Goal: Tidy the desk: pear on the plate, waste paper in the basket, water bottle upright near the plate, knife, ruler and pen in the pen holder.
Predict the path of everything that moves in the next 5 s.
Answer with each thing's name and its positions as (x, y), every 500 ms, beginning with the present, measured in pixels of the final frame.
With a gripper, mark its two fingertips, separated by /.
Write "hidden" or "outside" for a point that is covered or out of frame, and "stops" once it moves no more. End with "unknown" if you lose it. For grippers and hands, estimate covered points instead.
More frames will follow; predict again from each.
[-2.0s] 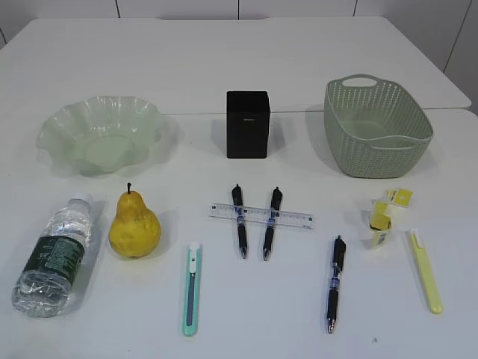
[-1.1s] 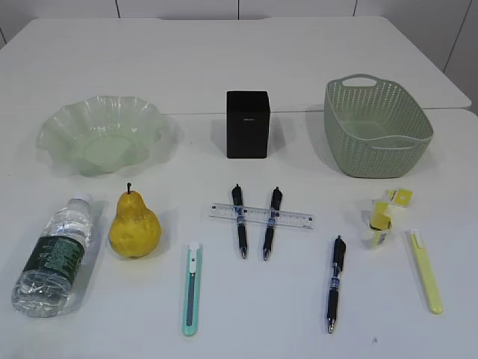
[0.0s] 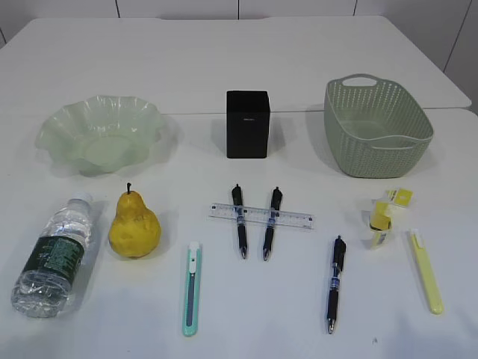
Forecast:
yellow pear: (134, 227) (134, 227) (134, 227) (134, 227) (134, 227) (134, 227) (135, 215) (136, 201) (121, 172) (82, 120) (94, 134)
robot's left gripper: outside outside outside/(33, 126) (103, 151)/(140, 159) (112, 189)/(151, 199) (118, 208)/(154, 217) (128, 208)/(149, 213) (130, 210)/(146, 214) (125, 127)/(142, 131) (70, 99)/(87, 101) (93, 128)/(107, 129)

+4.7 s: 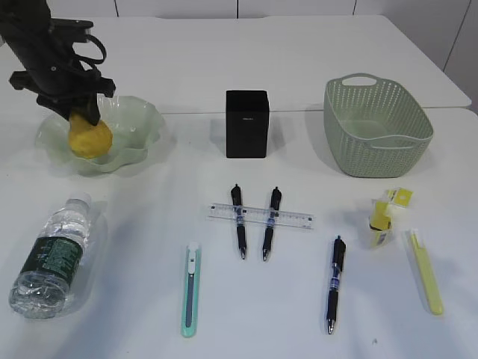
yellow pear: (90, 135) (97, 133) (105, 132) (109, 131) stops
robot's left gripper: (79, 118)/(95, 119) (97, 124)/(111, 125) (90, 129)/(114, 131) (69, 101)/(99, 103) (40, 69)/(75, 71) outside/(34, 135) outside/(21, 210) outside/(19, 227) outside/(25, 214) outside/(27, 208) outside/(28, 207)
robot's right gripper: outside outside outside outside outside outside (442, 188)/outside (387, 194)/(423, 198) (369, 200)/(403, 203) (362, 215)/(395, 217) (362, 213)/(387, 215)

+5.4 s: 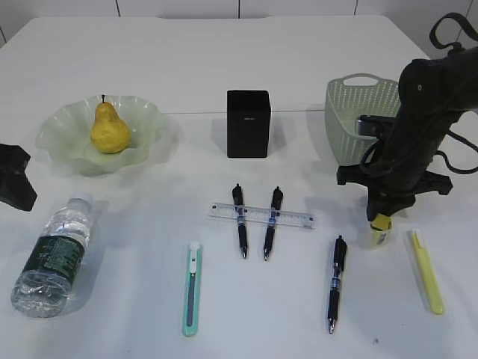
yellow and white waste paper: (384, 221) (383, 223) (379, 183) (376, 103) (378, 101) (363, 124) (356, 130) stops
robot's left gripper: outside/(28, 207) outside/(28, 207) outside/(28, 207) outside/(28, 207) outside/(28, 207) outside/(27, 207) outside/(27, 207) outside/(26, 194) outside/(29, 198) (24, 230)/(68, 228) (47, 231)/(88, 227)
robot's right gripper: (370, 217)/(379, 218) (380, 224)/(380, 224) (375, 184)/(375, 184) (373, 71)/(373, 71) (377, 86)/(378, 86) (358, 106)/(385, 109) (368, 105)/(400, 108) (399, 107)/(437, 107) (431, 199)/(472, 193) (440, 191)/outside (443, 186)/outside

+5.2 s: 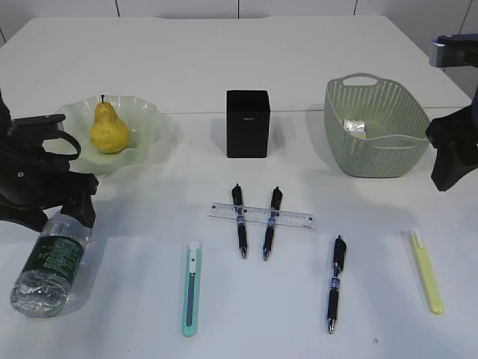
clear water bottle with green label: (55, 258) (54, 258) (51, 254) (47, 250) (35, 239) (14, 220) (10, 161) (51, 130) (80, 158) (98, 162) (114, 163)
robot's left gripper: (52, 229)/(93, 225) (56, 247)/(96, 243) (64, 245)/(93, 241) (65, 243)/(95, 240) (46, 214)/(76, 213) (4, 216)/(36, 215) outside/(30, 142) (47, 104)/(75, 107) (85, 141)/(110, 146) (110, 156)/(133, 162) (125, 159)/(146, 165)
robot's right gripper: (442, 185)/outside (441, 182)/outside (443, 181)/outside (444, 181)/outside (445, 182)/outside (447, 184)/outside (448, 185)/outside (445, 181)/outside (441, 176)/outside (445, 175)/outside (446, 175)/outside

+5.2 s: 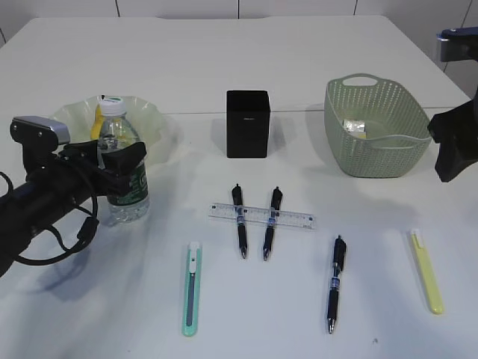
robot's left gripper: (130, 156)/(150, 161) (131, 157)/(153, 163) (129, 164)/(157, 173) (118, 121)/(149, 132) (92, 83)/(127, 90) (51, 79)/(88, 79) (2, 116)/(41, 110) outside/(13, 157) outside outside outside
robot's right gripper: (446, 175)/outside (450, 175)/outside (453, 175)/outside (454, 176)/outside (455, 176)/outside (455, 176)/outside (455, 176)/outside (451, 181)/outside (450, 181)/outside (427, 207)/(467, 200) (411, 225)/(448, 220)

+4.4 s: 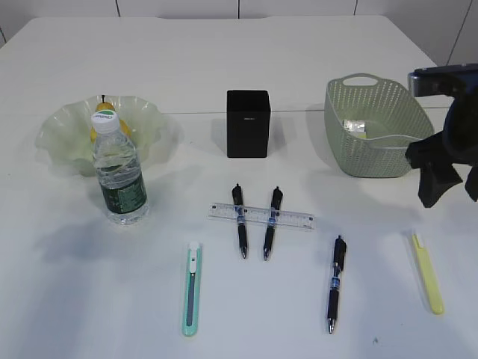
yellow utility knife: (426, 271) (426, 271) (426, 271) (426, 271) (426, 271) (427, 272) (427, 272) (428, 273) (416, 247) (400, 211) (347, 130)
robot's right gripper: (430, 201)/(471, 194) (410, 223)/(448, 218) (415, 230)/(450, 230) (406, 242)/(439, 243) (402, 236)/(435, 237) (402, 237)/(435, 238) (404, 244)/(433, 245) (413, 248)/(427, 248) (416, 247)/(426, 247) (382, 185)/(391, 183) (320, 80)/(328, 78)

